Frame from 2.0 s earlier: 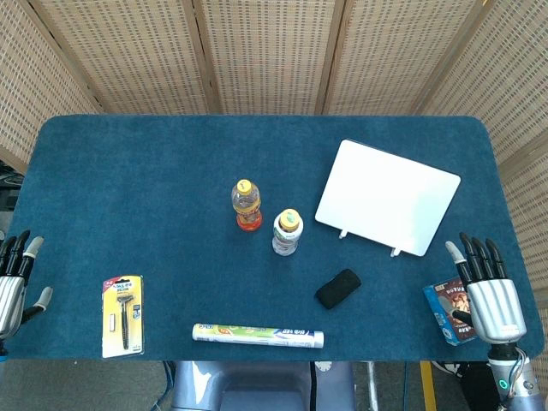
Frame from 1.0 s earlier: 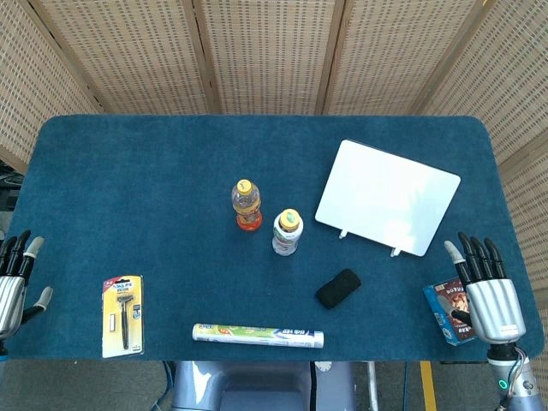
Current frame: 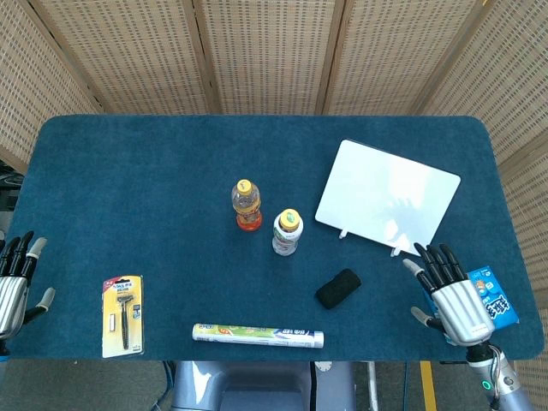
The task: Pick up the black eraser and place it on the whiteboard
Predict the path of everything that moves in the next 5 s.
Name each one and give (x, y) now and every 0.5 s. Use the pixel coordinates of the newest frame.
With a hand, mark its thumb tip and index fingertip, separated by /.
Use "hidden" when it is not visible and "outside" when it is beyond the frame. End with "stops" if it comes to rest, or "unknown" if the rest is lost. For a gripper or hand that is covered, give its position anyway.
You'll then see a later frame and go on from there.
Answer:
right robot hand: (413, 309)/(405, 261) (390, 313)/(372, 270) (375, 308)/(353, 269) (366, 304)/(343, 268) (356, 306)/(332, 274) (349, 307)/(324, 277) (343, 303)/(319, 273) (340, 302)/(319, 272) (342, 303)/(320, 274) (341, 304)/(321, 275) (342, 306)/(323, 278)

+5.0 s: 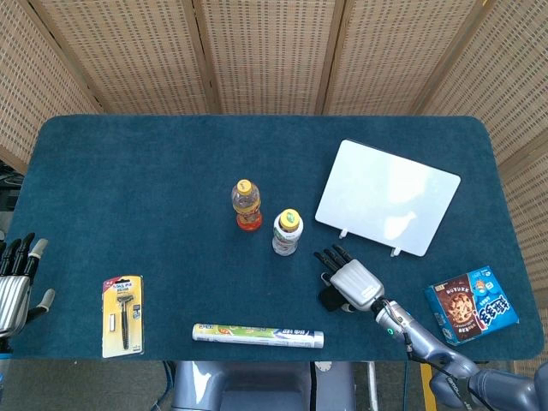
black eraser: (341, 292) (348, 289) (371, 265) (386, 244) (391, 228) (396, 212) (402, 205) (408, 201) (409, 199) (408, 201) (405, 203)
right robot hand: (342, 306)/(323, 278) (348, 303)/(330, 275) (370, 281)/(356, 250) (383, 259)/(378, 229) (384, 244)/(385, 213) (388, 226)/(393, 196) (393, 220)/(399, 189) (399, 214)/(406, 185) (400, 213)/(407, 184) (399, 215)/(406, 185) (396, 217)/(404, 187)

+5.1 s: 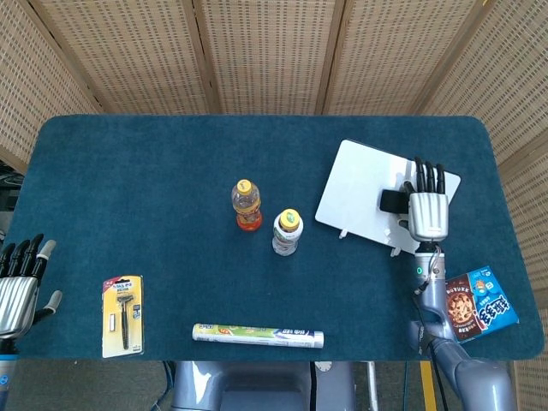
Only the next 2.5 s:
right robot hand: (396, 218)/(403, 187) (396, 218)/(405, 185) (398, 218)/(410, 172) (403, 226)/(420, 176) (420, 253)/(443, 202) (446, 290)/(464, 235)

